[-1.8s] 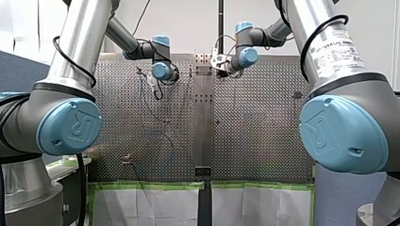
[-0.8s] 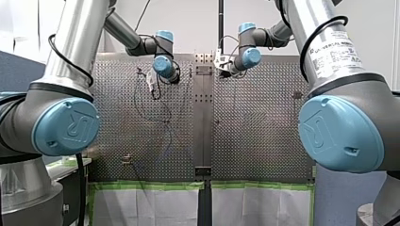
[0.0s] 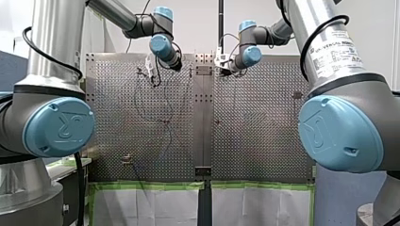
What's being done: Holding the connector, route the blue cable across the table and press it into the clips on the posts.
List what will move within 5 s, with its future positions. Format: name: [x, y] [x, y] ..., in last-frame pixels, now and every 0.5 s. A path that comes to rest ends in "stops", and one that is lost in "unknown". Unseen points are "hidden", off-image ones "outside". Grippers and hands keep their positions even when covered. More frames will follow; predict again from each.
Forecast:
blue cable with connector: [166, 100] [167, 100] [168, 100] [169, 100] [170, 100] [171, 100] [172, 101] [172, 101] [171, 101] [172, 103] [173, 106]
robot's left gripper: [179, 64] [186, 64] [189, 61] [199, 66] [201, 66] [204, 69] [204, 72] [202, 74] [204, 78] [201, 81] [205, 92]
robot's right gripper: [222, 72] [223, 72] [223, 72] [223, 72] [224, 72] [224, 72] [224, 72] [224, 72] [223, 73] [226, 80] [229, 80]

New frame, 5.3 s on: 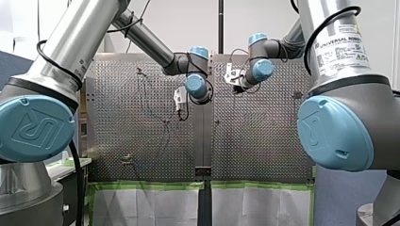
blue cable with connector: [174, 109] [176, 112] [177, 114] [178, 114] [179, 113] [180, 112] [181, 112] [181, 111] [182, 111] [183, 108] [184, 106]
robot's left gripper: [206, 97] [211, 106] [208, 113] [211, 122] [211, 122] [212, 123] [211, 126] [207, 119] [203, 122] [204, 119] [217, 118]
robot's right gripper: [236, 89] [237, 113] [238, 121] [239, 119] [241, 122] [243, 122] [245, 124] [248, 121] [254, 120] [260, 120] [262, 120]

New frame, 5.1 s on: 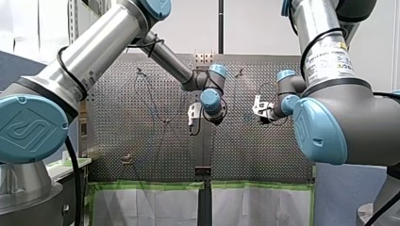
blue cable with connector: [184, 106] [184, 105] [184, 105] [184, 105] [184, 105] [184, 105] [184, 104] [184, 103] [184, 101] [185, 98] [185, 96]
robot's left gripper: [219, 118] [229, 117] [234, 123] [236, 121] [237, 122] [236, 124] [236, 124] [234, 119] [235, 96] [240, 88] [239, 80]
robot's right gripper: [262, 120] [261, 120] [261, 120] [261, 120] [261, 120] [260, 119] [260, 118] [260, 107] [260, 93] [258, 76] [262, 71]

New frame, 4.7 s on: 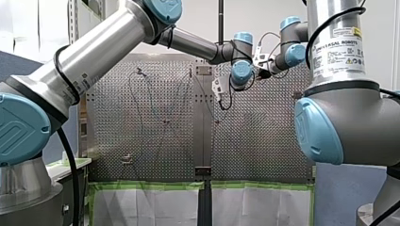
robot's left gripper: [239, 85] [237, 79] [230, 80] [233, 84] [234, 75] [229, 76] [228, 78] [229, 81] [230, 83] [233, 74] [229, 62]

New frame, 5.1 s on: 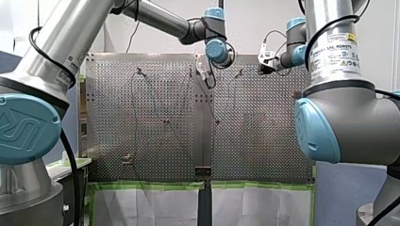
robot's left gripper: [227, 59] [216, 47] [209, 40] [201, 35] [199, 43] [198, 71] [195, 83] [188, 98] [183, 107] stops

